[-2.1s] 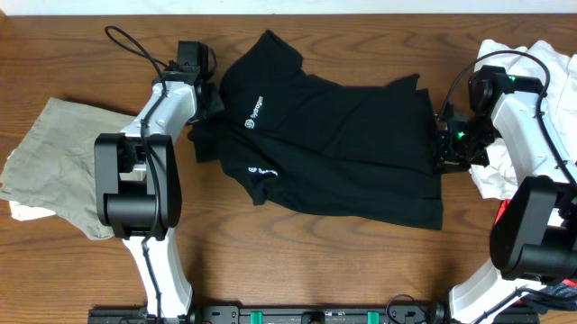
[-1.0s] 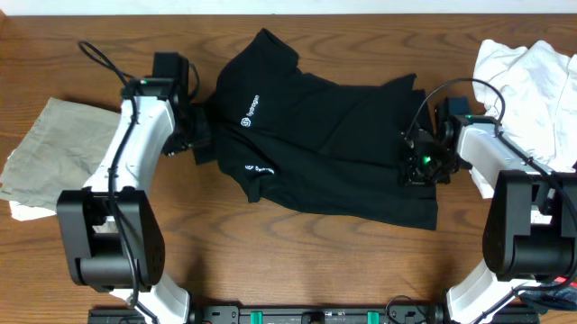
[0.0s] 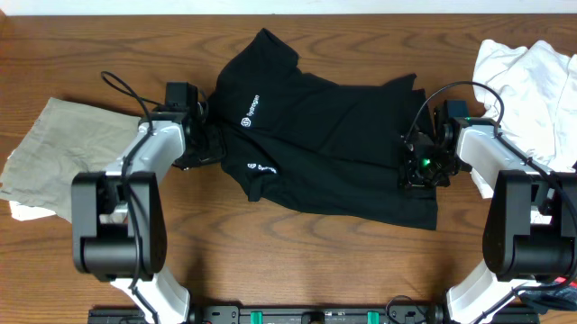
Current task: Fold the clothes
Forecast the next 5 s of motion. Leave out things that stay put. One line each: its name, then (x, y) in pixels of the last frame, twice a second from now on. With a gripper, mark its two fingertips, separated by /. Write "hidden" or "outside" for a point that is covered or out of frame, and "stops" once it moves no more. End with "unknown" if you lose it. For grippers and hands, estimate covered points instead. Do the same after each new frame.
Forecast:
black T-shirt with white logo: (318, 139) (312, 144) (302, 151) (295, 156) (300, 157) (300, 157) (300, 157) (307, 150) (317, 141) stops
robot's left gripper: (198, 159)/(221, 152) (187, 165)/(188, 165) (143, 184)/(144, 184) (134, 189)/(138, 187) (159, 181)/(163, 179) (163, 179)/(167, 178) stops
robot's right gripper: (400, 187)/(400, 187) (401, 188)/(401, 188) (403, 188)/(403, 188) (430, 184)/(430, 184) (434, 110)/(438, 110) (383, 88)/(394, 88) (370, 83)/(381, 82) (372, 86)/(375, 85) (423, 47)/(423, 47) (423, 81)/(441, 85) (416, 135)/(430, 138)

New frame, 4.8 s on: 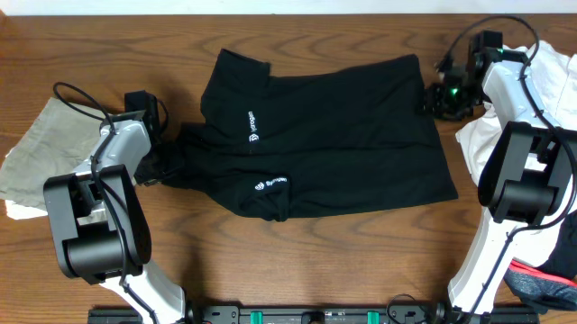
black T-shirt with white logo: (318, 140) (318, 140) (318, 140) (318, 140) (318, 140) (318, 140) (319, 146) (321, 154) (321, 154) (321, 154) (312, 136)
robot's left gripper: (165, 179)/(169, 177) (165, 179)/(169, 177) (167, 178)/(171, 177) (163, 171)/(185, 162) (228, 190)/(249, 188) (280, 212)/(302, 216) (309, 240)/(310, 240) (311, 283)/(331, 282) (263, 216)/(280, 213) (244, 192)/(259, 189) (226, 146)/(240, 142)
robot's right gripper: (418, 114)/(432, 118) (418, 147)/(434, 150) (419, 151)/(432, 152) (418, 153)/(432, 155) (417, 153)/(429, 154) (416, 153)/(429, 154) stops

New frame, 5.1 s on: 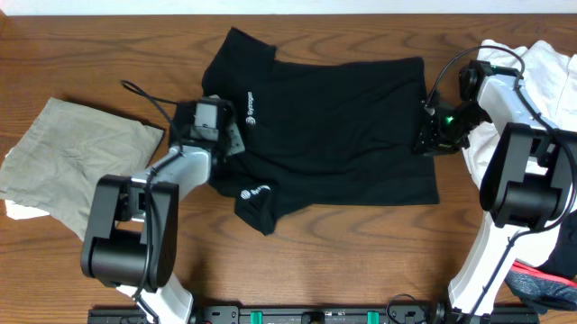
robot's left gripper: (218, 140)/(232, 136) (204, 159)/(223, 154) (201, 180)/(222, 174) (201, 181)/(222, 175) (201, 183)/(222, 177) (201, 183)/(222, 177) (201, 183)/(222, 177) (201, 183)/(222, 177) (200, 187)/(221, 181) (194, 174)/(221, 167) (219, 209)/(249, 201)
robot's right gripper: (415, 152)/(425, 154) (418, 141)/(435, 143) (410, 173)/(425, 176) (407, 169)/(420, 171) (405, 166)/(415, 168) (406, 170)/(407, 171) (423, 187)/(424, 188) (430, 213)/(431, 213) (440, 215)/(443, 216) (425, 191)/(427, 191) (398, 160)/(402, 161)

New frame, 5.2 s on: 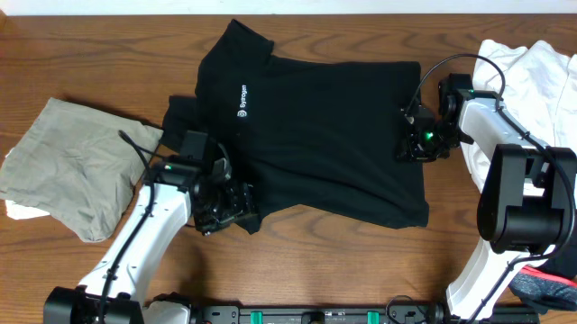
black T-shirt with white logo: (304, 130) (304, 130) (304, 130) (302, 131) (302, 137) (302, 145) (329, 150) stops
robot's left gripper: (229, 223)/(257, 213) (240, 226)/(262, 212) (248, 214)/(264, 203) (256, 223)/(257, 223) (247, 268)/(247, 267) (244, 263)/(247, 261) (246, 269)/(252, 264) (247, 244)/(255, 238) (247, 254)/(257, 245) (260, 251)/(274, 242) (266, 246)/(273, 242)
robot's right gripper: (397, 159)/(401, 159) (397, 161)/(400, 161) (399, 161)/(401, 161) (396, 157)/(397, 157) (396, 145)/(398, 145) (410, 152)/(417, 154) (434, 156)/(443, 160) (443, 150)/(454, 154) (428, 144)/(440, 146) stops

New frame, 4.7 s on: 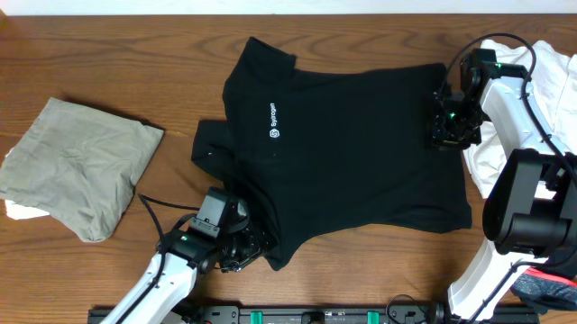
robot's left gripper: (261, 253)/(275, 244) (271, 240)/(271, 240) (276, 222)/(276, 222) (263, 215)/(264, 215) (249, 231)/(256, 228) (245, 246)/(256, 240) (237, 243)/(256, 235) (260, 234)/(261, 234) (268, 225)/(268, 224) (257, 209)/(258, 208) (250, 211)/(251, 211)
robot's right gripper: (427, 146)/(439, 148) (427, 146)/(439, 148) (427, 148)/(440, 150) (441, 163)/(450, 164) (460, 188)/(469, 192) (437, 221)/(446, 225) (436, 219)/(445, 224) (436, 218)/(445, 223) (433, 218)/(445, 225) (439, 222)/(455, 234) (452, 221)/(467, 234)

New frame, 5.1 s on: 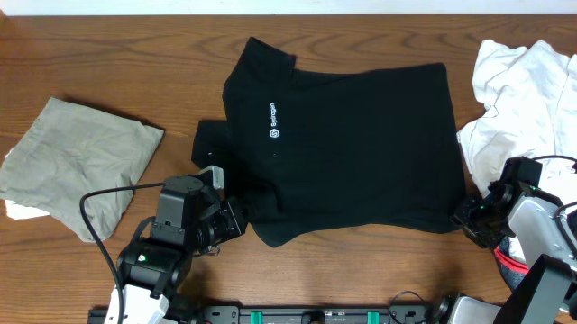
black T-shirt with white logo: (333, 148) (333, 148) (334, 148) (335, 136) (336, 129) stops
robot's left gripper: (250, 211)/(251, 211) (250, 211)/(251, 211) (250, 208)/(251, 208) (223, 178)/(224, 178) (224, 153)/(225, 153) (229, 144)/(230, 144) (220, 139)/(230, 135) (220, 147)/(233, 142) (243, 164)/(254, 161) (252, 163)/(261, 161) (258, 111)/(281, 104)
robot's right gripper: (453, 219)/(467, 232) (457, 222)/(462, 227) (463, 223)/(463, 223) (482, 194)/(482, 194) (482, 185)/(482, 185) (475, 176)/(475, 176) (463, 158)/(479, 170) (467, 168)/(472, 172) (444, 174)/(444, 174) (439, 178)/(439, 178) (439, 178)/(439, 178)

